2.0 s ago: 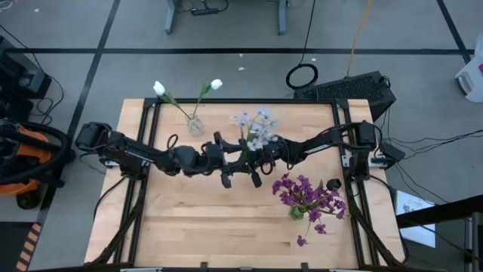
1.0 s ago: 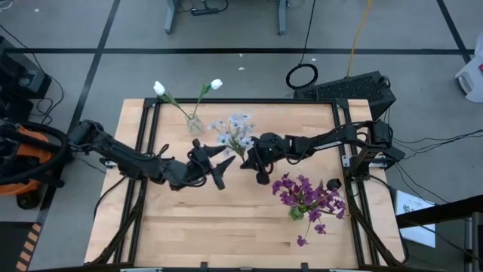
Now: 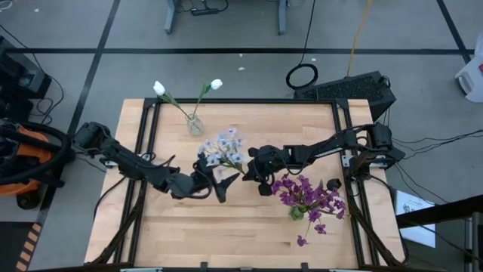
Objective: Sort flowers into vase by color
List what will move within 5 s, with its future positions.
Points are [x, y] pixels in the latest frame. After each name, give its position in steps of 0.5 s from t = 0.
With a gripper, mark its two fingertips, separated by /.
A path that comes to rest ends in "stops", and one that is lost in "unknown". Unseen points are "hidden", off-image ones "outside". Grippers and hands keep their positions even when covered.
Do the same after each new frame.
pale blue flower bunch: [224, 152] [225, 152] [225, 153] [226, 154] [225, 159] [220, 153] [205, 135] [191, 117] [180, 104] [176, 95] [177, 88]
robot's left gripper: [231, 158]/[240, 173] [232, 153]/[241, 168] [236, 153]/[244, 169] [238, 156]/[242, 166] [240, 162]/[241, 165] [236, 154]/[237, 155] [213, 135]/[214, 136] [199, 114]/[199, 115] [194, 104]/[194, 104] [184, 96]/[185, 96] [185, 92]/[186, 92]

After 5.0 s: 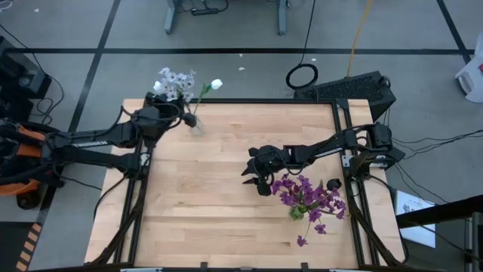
pale blue flower bunch: [177, 88] [186, 88] [187, 88] [186, 88] [185, 89] [184, 89] [187, 89] [193, 92] [189, 96] stops
robot's left gripper: [185, 92]/[186, 92] [193, 92]/[194, 92] [193, 92]/[194, 93] [193, 93]/[194, 94] [192, 94]/[193, 95] [190, 92]/[191, 93] [193, 92]/[194, 93] [196, 96]/[197, 96] [190, 100]/[195, 101] [188, 101]/[195, 103] [188, 105]/[194, 107]

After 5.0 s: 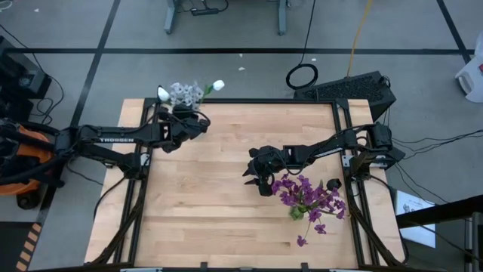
pale blue flower bunch: [186, 98] [188, 100] [188, 100] [190, 102] [191, 104] [191, 106] [192, 108] stops
robot's left gripper: [188, 105]/[194, 107] [191, 107]/[193, 107] [191, 107]/[192, 107] [191, 108]/[193, 109] [194, 111]/[196, 112] [191, 111]/[200, 114] [192, 117]/[202, 123] [190, 122]/[199, 128] [195, 137]/[203, 146] [201, 154]/[202, 156] [210, 173]/[210, 173]
robot's right gripper: [244, 183]/[243, 176] [244, 183]/[243, 176] [244, 183]/[243, 176] [244, 183]/[243, 176] [244, 183]/[243, 176] [244, 183]/[243, 176] [245, 183]/[243, 176] [245, 183]/[243, 176] [241, 181]/[240, 174] [236, 175]/[235, 171] [234, 167]/[234, 167]

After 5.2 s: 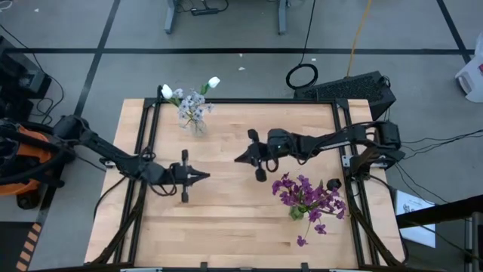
robot's left gripper: [210, 176]/[210, 176] [211, 170]/[211, 170] [213, 169]/[213, 169] [207, 164]/[207, 164] [206, 168]/[206, 168] [204, 169]/[204, 169] [203, 166]/[203, 166] [200, 165]/[200, 165] [196, 165]/[196, 165] [192, 163]/[192, 163] [190, 161]/[190, 161]
robot's right gripper: [235, 161]/[235, 161] [254, 154]/[254, 154] [266, 161]/[266, 161] [274, 169]/[274, 169] [282, 170]/[282, 170] [285, 173]/[285, 173] [287, 172]/[287, 172] [290, 171]/[290, 171] [293, 170]/[293, 170] stops

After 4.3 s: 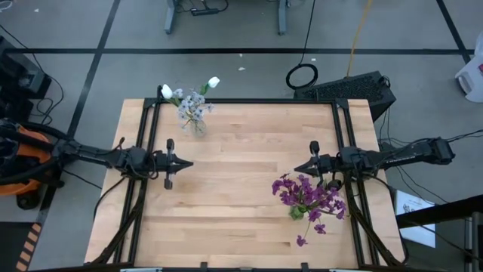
robot's right gripper: [294, 170]/[294, 170] [295, 170]/[295, 170] [299, 167]/[299, 167] [303, 163]/[303, 163] stops

